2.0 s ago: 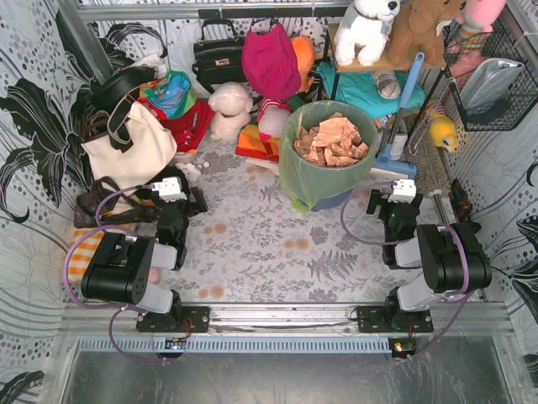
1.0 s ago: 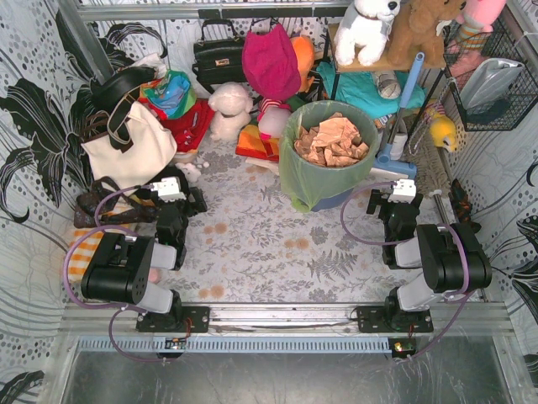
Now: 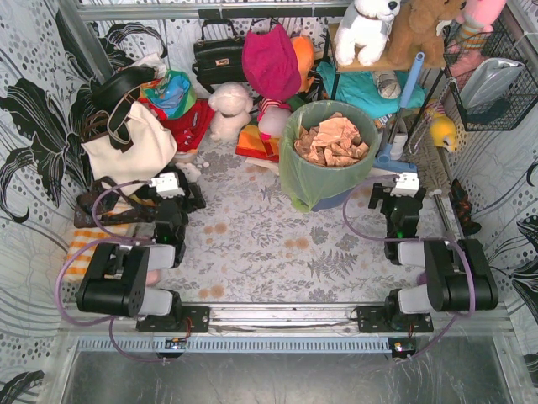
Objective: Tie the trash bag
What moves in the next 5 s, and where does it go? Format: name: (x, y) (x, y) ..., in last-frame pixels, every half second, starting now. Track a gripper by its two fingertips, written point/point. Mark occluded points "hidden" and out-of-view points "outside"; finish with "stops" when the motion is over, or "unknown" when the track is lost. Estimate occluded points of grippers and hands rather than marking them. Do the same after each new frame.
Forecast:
green trash bag filled with crumpled paper: (328, 152) (328, 152) (328, 152) (328, 152) (328, 152) (328, 152) (328, 152) (326, 151) (320, 155) (310, 162) (287, 182)
blue trash bin: (329, 157) (329, 157) (329, 157) (329, 157) (329, 157) (329, 157) (329, 157) (327, 155) (321, 159) (311, 167) (287, 186)
robot's left gripper: (170, 188)/(198, 185) (163, 163)/(190, 150) (213, 154)/(243, 145) (258, 153)/(283, 143) (282, 156)/(295, 146) (290, 155)/(298, 149) (291, 155)/(298, 149) (290, 154)/(294, 151) (287, 152)/(290, 149) (270, 155)/(273, 153) (238, 170)/(241, 170)
robot's right gripper: (378, 188)/(407, 191) (388, 173)/(418, 179) (392, 148)/(423, 155) (384, 128)/(411, 134) (378, 120)/(393, 123) (375, 118)/(382, 119) (368, 118)/(372, 119) (368, 114)/(369, 114) (367, 116)/(368, 117) (359, 139)/(360, 139) (328, 180)/(328, 180)

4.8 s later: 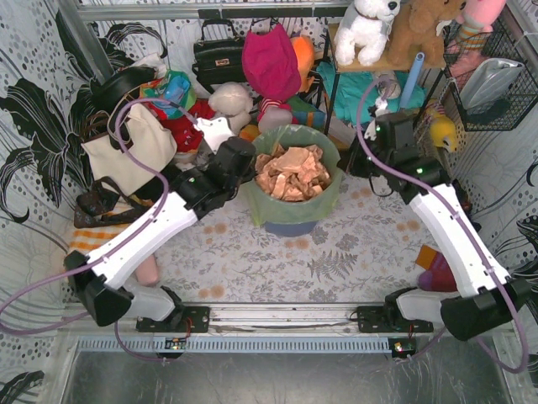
green trash bag filled with crumpled paper: (293, 175) (275, 194) (268, 208) (270, 210) stops
blue trash bin: (293, 180) (275, 198) (269, 211) (272, 214) stops
robot's left gripper: (249, 165)/(252, 164) (227, 183)/(230, 182) (225, 204)/(227, 203) (226, 216)/(241, 213) (225, 211)/(236, 208) (193, 209)/(215, 200) (192, 250)/(209, 237) (220, 267)/(234, 254) (232, 269)/(244, 259) (237, 268)/(246, 261) (240, 268)/(243, 265)
robot's right gripper: (338, 163)/(338, 163) (317, 193)/(317, 193) (317, 199)/(317, 199) (308, 205)/(322, 206) (314, 196)/(326, 195) (345, 177)/(367, 180) (347, 213)/(364, 217) (329, 227)/(340, 232) (324, 228)/(334, 232) (319, 232)/(328, 236) (314, 234)/(321, 238)

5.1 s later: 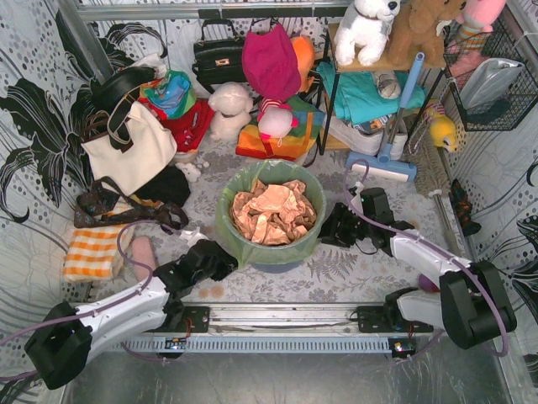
robot's left gripper: (240, 267)/(243, 265) (240, 266)/(241, 265) (237, 259)/(237, 259) (232, 257)/(232, 257) (216, 236)/(216, 236) (214, 214)/(214, 214) (222, 204)/(222, 204) (254, 195)/(254, 195) (279, 185)/(279, 185) (284, 173)/(284, 173) (267, 158)/(267, 158)
robot's right gripper: (313, 235)/(321, 239) (314, 238)/(318, 241) (312, 235)/(318, 240) (314, 239)/(314, 239) (327, 222)/(327, 222) (332, 204)/(332, 204) (328, 189)/(328, 189) (299, 187)/(299, 187) (283, 193)/(283, 193) (282, 173)/(282, 173) (294, 160)/(294, 160)

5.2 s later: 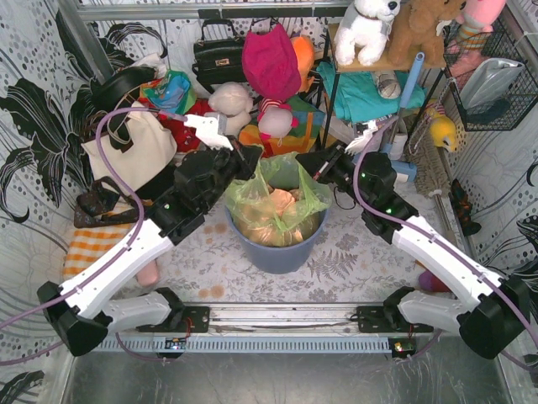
green trash bag filled with crumpled paper: (277, 199) (277, 198) (277, 196) (277, 195) (277, 195) (277, 194) (279, 183) (287, 176) stops
blue trash bin: (277, 216) (277, 216) (277, 216) (277, 216) (277, 216) (277, 216) (280, 211) (291, 205) (297, 206) stops
robot's left gripper: (261, 148)/(261, 148) (264, 129)/(264, 129) (267, 150)/(267, 150) (256, 156)/(266, 170) (267, 150)/(281, 163) (279, 139)/(291, 153) (245, 106)/(259, 125) (242, 120)/(258, 133) (254, 126)/(266, 136) (244, 112)/(254, 119) (244, 120)/(244, 120)
robot's right gripper: (298, 155)/(298, 155) (297, 131)/(297, 131) (294, 139)/(294, 139) (295, 160)/(298, 154) (290, 168)/(295, 162) (289, 162)/(295, 157) (295, 102)/(298, 92) (297, 126)/(301, 118) (297, 135)/(301, 128) stops

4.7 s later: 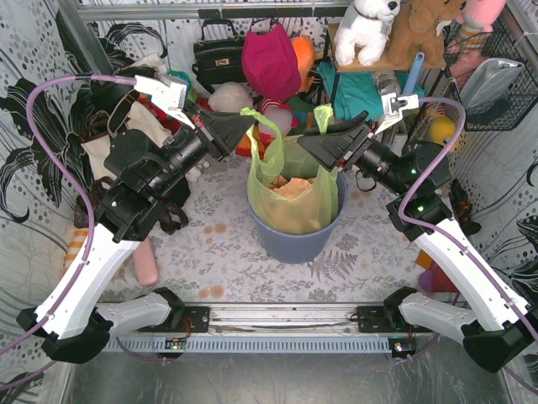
green trash bag filled with crumpled paper: (293, 179) (287, 176) (290, 177) (288, 171) (284, 175) (282, 177) (282, 177) (282, 177) (281, 177) (281, 177) (278, 167)
blue trash bin: (297, 206) (297, 206) (297, 206) (295, 205) (292, 205) (291, 205) (291, 205) (291, 205) (291, 205) (291, 205) (284, 200)
robot's left gripper: (253, 116)/(253, 116) (225, 114)/(225, 114) (239, 98)/(239, 98) (201, 75)/(229, 75) (191, 104)/(226, 108) (216, 130)/(250, 141) (237, 132)/(262, 151) (252, 120)/(257, 134) (234, 128)/(241, 147) (244, 133)/(243, 151) (243, 95)/(240, 108)
robot's right gripper: (300, 137)/(305, 130) (300, 137)/(305, 130) (300, 137)/(305, 131) (301, 137)/(306, 131) (303, 139)/(308, 131) (302, 140)/(307, 132) (301, 140)/(307, 133) (301, 140)/(306, 133) (301, 141)/(306, 133) (300, 138)/(305, 130) (297, 98)/(300, 93)

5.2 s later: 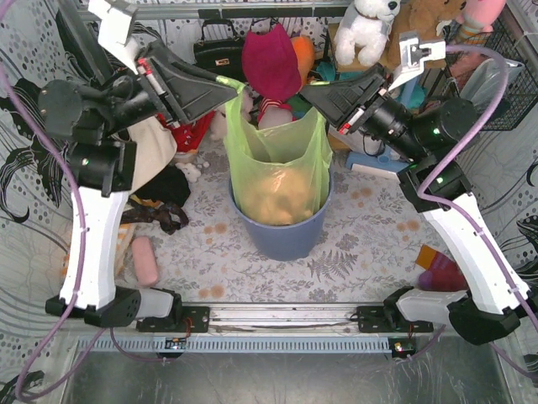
green trash bag filled with crumpled paper: (277, 163) (261, 183) (272, 171) (274, 167) (277, 163) (268, 168) (270, 167) stops
blue trash bin: (281, 199) (266, 218) (274, 206) (279, 204) (283, 201) (275, 203) stops
robot's left gripper: (232, 83)/(232, 88) (229, 99)/(229, 99) (222, 99)/(222, 99) (225, 82)/(225, 82) (227, 76)/(227, 76) (219, 88)/(219, 88) (219, 91)/(219, 92) (217, 82)/(219, 83) (199, 98)/(214, 103) (214, 114)/(220, 133) (297, 146)/(303, 164)
robot's right gripper: (304, 87)/(304, 86) (299, 110)/(299, 110) (305, 106)/(305, 106) (305, 92)/(305, 92) (300, 87)/(300, 87) (296, 102)/(296, 102) (297, 100)/(297, 100) (298, 89)/(298, 89) (314, 110)/(327, 105) (328, 113)/(342, 107) (333, 109)/(347, 107)

